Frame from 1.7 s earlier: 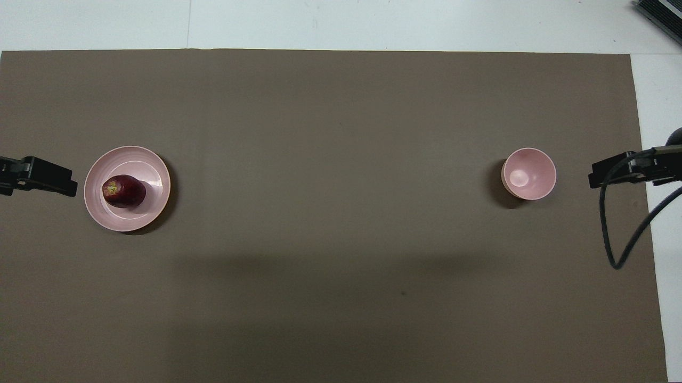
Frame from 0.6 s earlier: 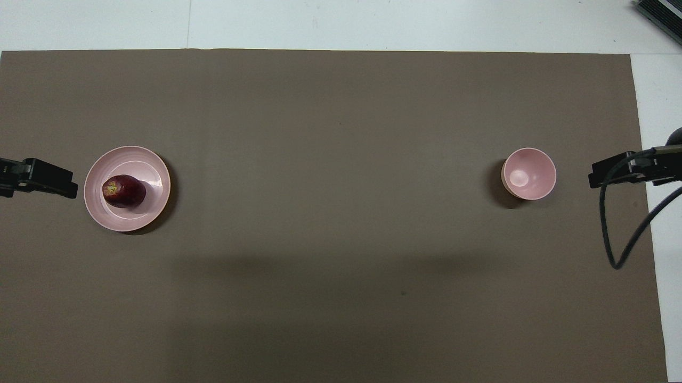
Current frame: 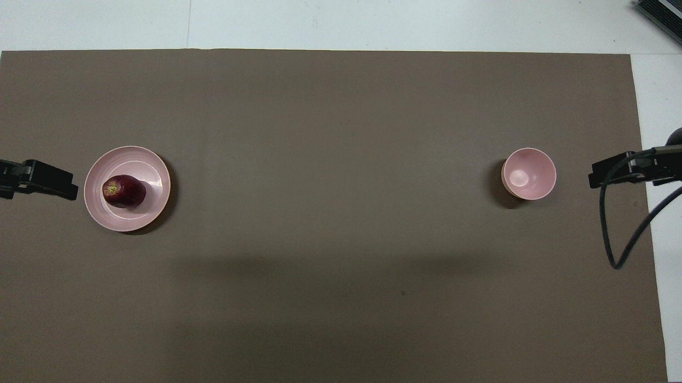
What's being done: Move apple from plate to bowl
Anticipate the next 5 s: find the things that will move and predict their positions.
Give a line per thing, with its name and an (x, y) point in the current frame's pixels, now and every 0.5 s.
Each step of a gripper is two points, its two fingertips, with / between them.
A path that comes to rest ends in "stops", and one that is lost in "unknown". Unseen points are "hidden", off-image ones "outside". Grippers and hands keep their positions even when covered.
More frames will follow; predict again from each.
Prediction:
dark red apple: (124, 191) (124, 191) (124, 191) (124, 191) (124, 191) (123, 191) (120, 191) (117, 192) (111, 192) (132, 181) (179, 173)
robot's left gripper: (70, 193)/(10, 192) (72, 200)/(13, 200) (91, 191)/(37, 191) (95, 187)/(45, 190) (115, 185)/(71, 188) (132, 184)/(91, 187) (135, 185)/(96, 189) (136, 188)/(103, 191) (125, 185)/(90, 193) (138, 170)/(107, 191) (191, 153)/(173, 186)
robot's right gripper: (653, 179)/(595, 180) (653, 179)/(595, 180) (653, 179)/(595, 180) (653, 179)/(595, 180) (653, 179)/(595, 180) (653, 179)/(595, 180) (653, 179)/(595, 180) (653, 179)/(595, 180) (656, 179)/(598, 180) (652, 183)/(595, 184) (563, 184)/(525, 178)

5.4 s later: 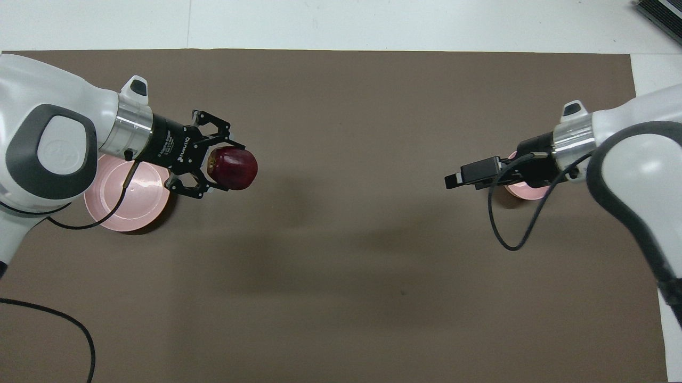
dark red apple: (232, 168) (279, 163) (308, 162) (339, 176) (356, 190) (361, 197) (360, 200) (360, 200) (371, 201) (413, 201) (473, 195)
robot's left gripper: (240, 148)/(225, 185) (285, 141)/(274, 182) (314, 138)/(305, 183) (351, 157)/(342, 200) (362, 167)/(352, 211) (368, 173)/(357, 216) (368, 177)/(357, 219) (367, 177)/(356, 220) (369, 174)/(357, 225) (356, 180)/(339, 227) (306, 170)/(286, 212)
robot's right gripper: (480, 185)/(454, 183) (409, 184)/(389, 179) (382, 184)/(369, 184) (368, 178)/(359, 178) (365, 180)/(356, 185) (363, 181)/(354, 187) (364, 189)/(355, 194) (363, 192)/(355, 197) (372, 194)/(361, 202) (415, 189)/(397, 203) (477, 183)/(455, 204)

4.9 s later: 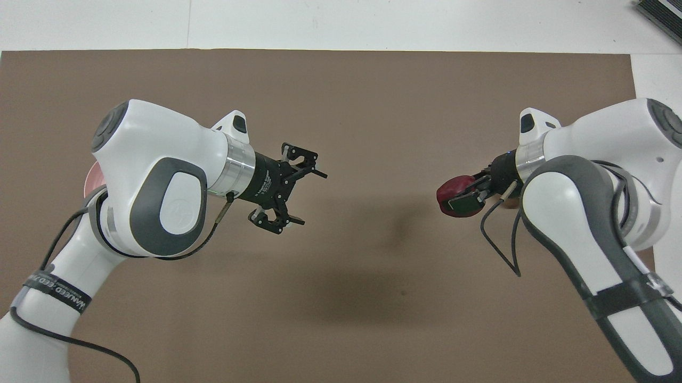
dark red apple: (460, 197) (505, 191) (550, 177) hidden (529, 171) stops
robot's left gripper: (323, 176)/(303, 219) (257, 156)/(234, 195) (196, 146)/(164, 177) (138, 155)/(94, 172) (110, 167)/(55, 173) (81, 181)/(20, 182) (82, 178)/(20, 179) (76, 176)/(15, 174) (71, 174)/(9, 172) (64, 176)/(2, 174) (64, 176)/(2, 174)
robot's right gripper: (465, 184)/(443, 204) (517, 178)/(491, 201) (568, 163)/(538, 187) (556, 160)/(526, 182) (552, 159)/(520, 182) (553, 161)/(517, 183) (548, 175)/(506, 184) (605, 177)/(553, 178) (639, 189)/(583, 188) stops

